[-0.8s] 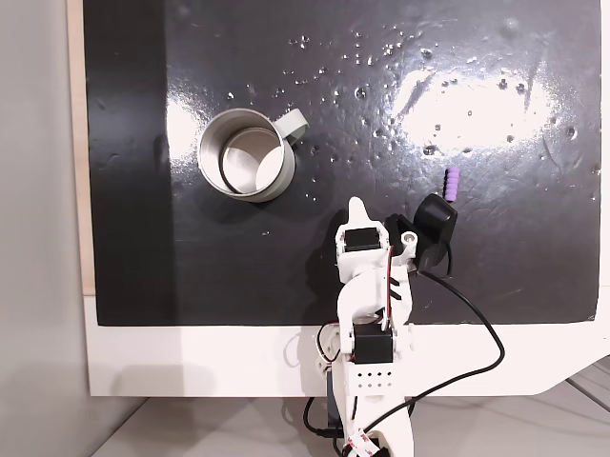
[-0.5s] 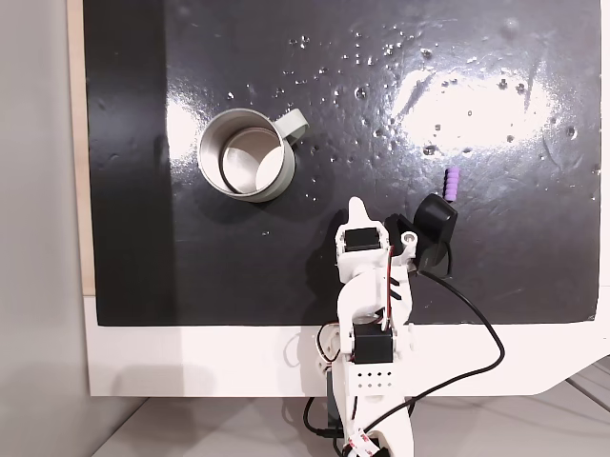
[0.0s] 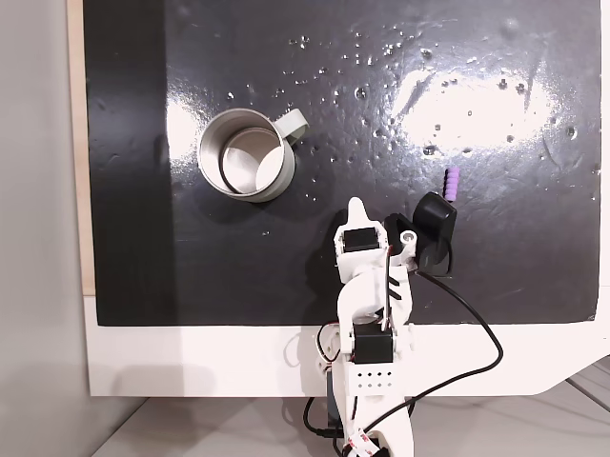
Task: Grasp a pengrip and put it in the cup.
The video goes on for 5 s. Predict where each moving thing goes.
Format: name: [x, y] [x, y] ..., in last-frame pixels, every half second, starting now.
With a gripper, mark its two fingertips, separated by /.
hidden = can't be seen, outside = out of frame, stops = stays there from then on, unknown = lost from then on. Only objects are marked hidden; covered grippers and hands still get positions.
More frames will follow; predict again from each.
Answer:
gripper: [367, 200]/[367, 200] [372, 221]/[372, 221] [403, 209]/[402, 209] [441, 206]/[426, 202] [477, 207]/[448, 205] [480, 192]/[443, 188] [470, 191]/[441, 186] [470, 171]/[469, 171] [417, 143]/[416, 142] [317, 130]/[317, 129] [259, 149]/[258, 148]

